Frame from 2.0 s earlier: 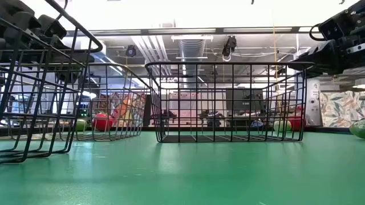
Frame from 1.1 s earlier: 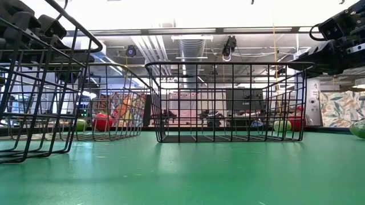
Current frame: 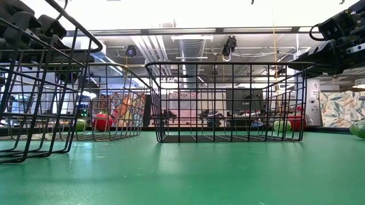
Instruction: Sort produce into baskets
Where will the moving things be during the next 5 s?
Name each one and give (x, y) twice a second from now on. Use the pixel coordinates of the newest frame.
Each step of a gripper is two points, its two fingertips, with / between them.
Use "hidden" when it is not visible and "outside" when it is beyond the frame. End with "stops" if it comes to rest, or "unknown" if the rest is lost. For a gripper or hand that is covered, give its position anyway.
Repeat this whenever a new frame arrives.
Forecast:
robot's left gripper: (92, 60)/(92, 60) (93, 49)/(93, 49) outside (107, 26)/(107, 26) (124, 51)/(124, 51) (116, 88)/(119, 87) (109, 105)/(119, 104) (100, 113)/(115, 113) (96, 113)/(113, 112) (96, 112)/(114, 114) (92, 116)/(110, 119)

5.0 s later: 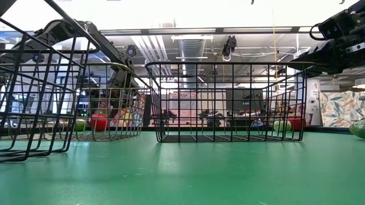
red tomato: (99, 122) (104, 122) (103, 122) (118, 91) (112, 50) (83, 78) (81, 108) (83, 118) (84, 117) (84, 117) (90, 120)
robot's left gripper: (92, 116)/(110, 119) (96, 118)/(113, 122) (95, 120)/(110, 124) (111, 94)/(125, 95) (109, 49)/(122, 40) (66, 79)/(85, 76) (71, 112)/(96, 113) (66, 119)/(93, 122) (68, 115)/(94, 117) (69, 115)/(94, 117) (71, 110)/(99, 110)

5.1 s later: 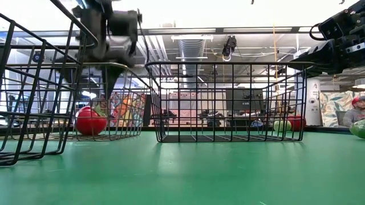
robot's left gripper: (80, 101)/(107, 99) (96, 61)/(118, 59) (75, 85)/(95, 88) (90, 95)/(107, 97) (99, 94)/(114, 95) (92, 111)/(107, 115) (85, 113)/(100, 119) (89, 106)/(105, 110) (90, 107)/(105, 110) (89, 112)/(101, 114) (82, 117)/(93, 119)
robot's right gripper: (292, 64)/(292, 64) (292, 64)/(292, 64) (292, 64)/(292, 64) (292, 64)/(292, 64) (292, 64)/(292, 64) (292, 63)/(292, 63) (289, 49)/(289, 49) (289, 49)/(289, 49) (293, 64)/(292, 65) (287, 59)/(283, 69) (285, 64)/(283, 73)

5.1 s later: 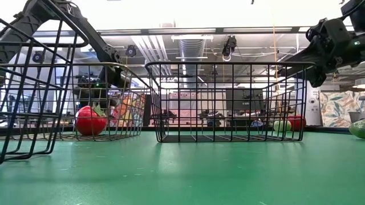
black wire basket: (29, 83) (25, 81) (22, 80) (19, 79) stops
robot's left gripper: (81, 118)/(92, 119) (78, 117)/(87, 118) (76, 118)/(87, 120) (86, 112)/(101, 115) (89, 106)/(104, 109) (85, 108)/(97, 112) (85, 116)/(94, 122) (81, 117)/(90, 123) (79, 117)/(87, 124) (80, 119)/(86, 124) (86, 121)/(87, 121)
robot's right gripper: (284, 65)/(282, 73) (281, 70)/(281, 77) (281, 73)/(282, 80) (282, 74)/(283, 81) (285, 80)/(286, 87) (284, 77)/(286, 86) (282, 78)/(286, 86) (283, 79)/(287, 87) (284, 82)/(288, 90) stops

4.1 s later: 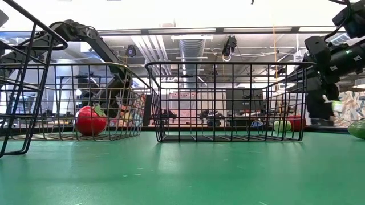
black wire basket: (19, 81) (19, 81) (19, 81) (19, 81) (19, 81) (20, 79) (18, 75) (16, 71) (15, 74) stops
robot's left gripper: (78, 117)/(86, 124) (81, 120)/(85, 123) (89, 119)/(89, 119) (87, 108)/(87, 108) (85, 108)/(91, 109) (87, 111)/(100, 111) (92, 112)/(106, 112) (87, 111)/(101, 111) (93, 102)/(106, 101) (103, 42)/(111, 34) (92, 57)/(106, 54)

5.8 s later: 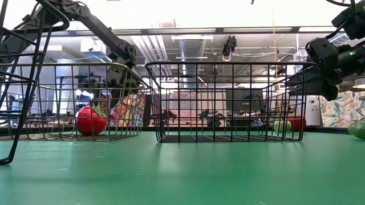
black wire basket: (15, 74) (12, 62) (8, 47) (3, 32) (3, 27) (6, 37) hidden hidden hidden hidden hidden
robot's left gripper: (95, 108)/(110, 108) (89, 116)/(105, 118) (86, 116)/(105, 120) (83, 116)/(100, 123) (86, 114)/(103, 120) (95, 109)/(104, 111) (93, 117)/(93, 117) (88, 117)/(88, 117) (91, 113)/(91, 113) (92, 108)/(92, 108) (96, 106)/(96, 106)

